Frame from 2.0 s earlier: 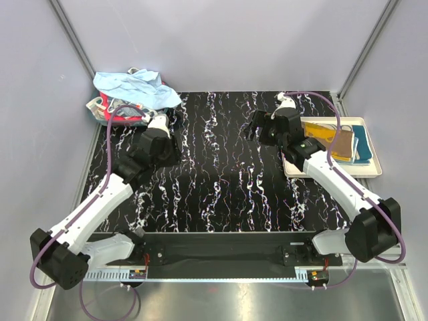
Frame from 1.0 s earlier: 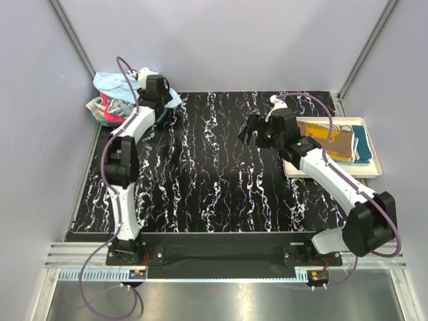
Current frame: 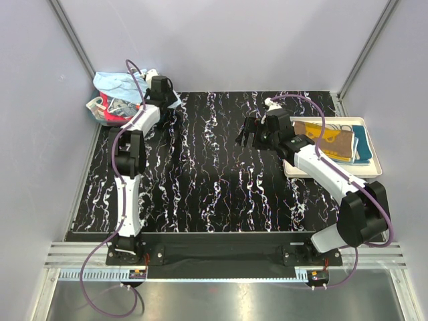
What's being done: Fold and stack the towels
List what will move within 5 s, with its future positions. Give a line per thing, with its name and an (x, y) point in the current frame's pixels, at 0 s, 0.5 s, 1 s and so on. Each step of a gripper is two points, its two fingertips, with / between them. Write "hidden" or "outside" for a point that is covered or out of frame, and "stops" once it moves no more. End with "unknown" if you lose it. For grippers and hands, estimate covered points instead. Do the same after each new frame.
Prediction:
light blue towel: (138, 89) (138, 89) (143, 85) (196, 85) (211, 130) (223, 169) (222, 169) (222, 168) (229, 167) stops
robot's left gripper: (164, 101)/(171, 97) (167, 98)/(167, 98) (166, 79)/(166, 79) (187, 39)/(187, 39) (214, 182)/(214, 182) (211, 201)/(212, 201) (201, 202)/(202, 202) (191, 190)/(191, 190) (200, 179)/(204, 179) (198, 198)/(205, 197) (190, 205)/(199, 201)
robot's right gripper: (237, 140)/(256, 142) (237, 139)/(256, 141) (237, 140)/(255, 142) (238, 137)/(257, 139) (250, 145)/(270, 150) (250, 160)/(268, 166) (248, 166)/(260, 170) (254, 170)/(254, 170) (262, 170)/(262, 170) (264, 162)/(264, 162) (264, 163)/(264, 163)

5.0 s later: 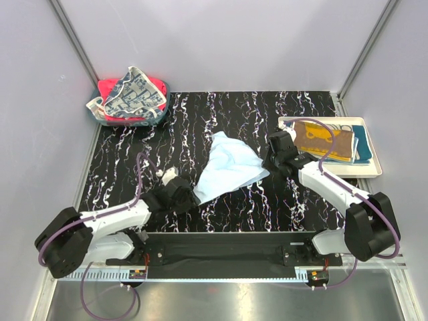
light blue towel: (230, 167) (230, 167) (230, 167) (230, 167) (230, 167) (230, 167) (234, 161) (232, 142) (229, 127) (225, 115) (222, 117)
robot's left gripper: (190, 205)/(199, 201) (194, 201)/(201, 197) (197, 198)/(198, 198) (196, 199)/(196, 199) (192, 200)/(192, 200) (192, 200)/(192, 200) (194, 152)/(194, 152) (185, 103)/(185, 103) (153, 68)/(153, 68) (139, 54)/(139, 54) (124, 44)/(124, 44)
robot's right gripper: (264, 163)/(264, 163) (264, 163)/(264, 163) (265, 162)/(265, 162) (265, 162)/(265, 162) (265, 162)/(265, 162) (266, 161)/(266, 161) (259, 122)/(259, 122) (263, 75)/(263, 75) (283, 55)/(283, 55) (309, 39)/(309, 39) (313, 37)/(313, 37)

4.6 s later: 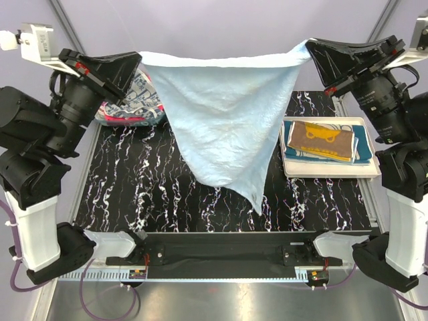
light blue towel: (225, 114) (221, 118) (219, 124) (220, 131) (223, 135) (224, 144) (224, 148) (224, 150) (224, 139) (224, 127) (224, 134)
robot's left gripper: (136, 52)/(136, 52) (127, 42)/(127, 42) (163, 30)/(163, 30) (178, 57)/(178, 57) (180, 86)/(180, 86) (187, 127)/(187, 127) (187, 143)/(187, 143) (184, 144)/(184, 144) (188, 73)/(188, 73) (183, 70)/(183, 70) (181, 77)/(181, 77)
robot's right gripper: (312, 38)/(312, 38) (310, 36)/(310, 36) (258, 37)/(258, 37) (261, 61)/(261, 61) (259, 79)/(259, 79) (259, 129)/(259, 129) (261, 147)/(261, 147) (261, 144)/(261, 144) (261, 72)/(261, 72) (266, 75)/(266, 75) (264, 87)/(264, 87)

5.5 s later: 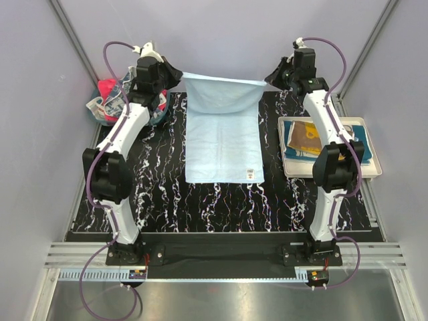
light blue towel: (224, 130) (224, 133) (224, 136) (224, 141) (224, 146) (224, 146) (224, 149) stops
robot's left gripper: (180, 72)/(180, 72) (180, 79)/(180, 79) (178, 86)/(178, 86) (177, 96)/(177, 96) (179, 110)/(179, 110) (177, 111)/(177, 111) (183, 145)/(183, 145) (185, 160)/(185, 160) (188, 173)/(188, 173) (182, 178)/(184, 178) (179, 173)/(189, 169)
robot's right gripper: (267, 80)/(267, 80) (268, 88)/(268, 88) (267, 94)/(267, 94) (267, 101)/(267, 101) (266, 118)/(266, 118) (267, 118)/(267, 118) (264, 143)/(264, 143) (261, 160)/(261, 160) (260, 170)/(261, 171) (263, 173)/(267, 175) (262, 173)/(267, 175)

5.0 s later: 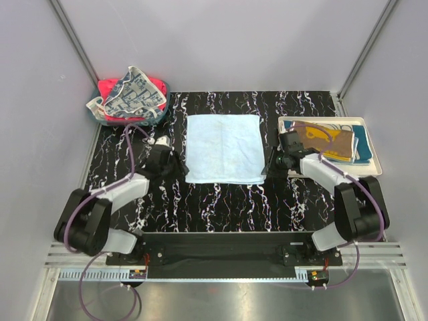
light blue towel: (224, 150) (224, 150) (223, 152) (219, 168) (217, 178) stops
robot's left gripper: (179, 173)/(188, 170) (184, 173)/(194, 170) (191, 175)/(191, 175) (181, 195)/(181, 195) (171, 204)/(180, 200) (190, 148)/(191, 148) (189, 144)/(189, 144) (188, 143)/(189, 143) (186, 142)/(188, 141) (179, 137)/(183, 136) (177, 141)/(182, 140)
robot's right gripper: (263, 173)/(268, 175) (258, 179)/(266, 181) (261, 180)/(261, 180) (262, 193)/(262, 193) (261, 201)/(271, 205) (235, 138)/(235, 138) (233, 141)/(233, 141) (250, 140)/(250, 140) (255, 138)/(257, 138) (258, 130)/(260, 131) (258, 134)/(263, 135)

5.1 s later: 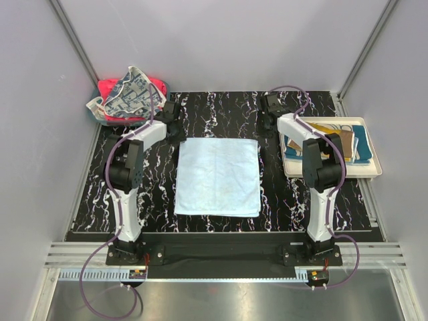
light blue towel: (217, 178) (217, 178) (217, 177) (217, 177) (217, 166) (217, 157) (216, 163) (216, 167) (216, 169) stops
robot's left gripper: (177, 142)/(182, 141) (176, 144)/(182, 142) (177, 142)/(183, 140) (181, 139)/(181, 139) (181, 128)/(181, 128) (180, 121)/(180, 121) (176, 134)/(176, 134) (174, 141)/(174, 141) (172, 157)/(172, 157) (171, 163)/(171, 163) (170, 168)/(170, 168)
robot's right gripper: (257, 136)/(262, 137) (255, 143)/(260, 144) (254, 142)/(258, 143) (256, 142)/(256, 142) (256, 129)/(256, 129) (259, 124)/(259, 124) (259, 139)/(259, 139) (259, 147)/(259, 147) (258, 160)/(258, 160) (259, 169)/(259, 169) (259, 171)/(259, 171)

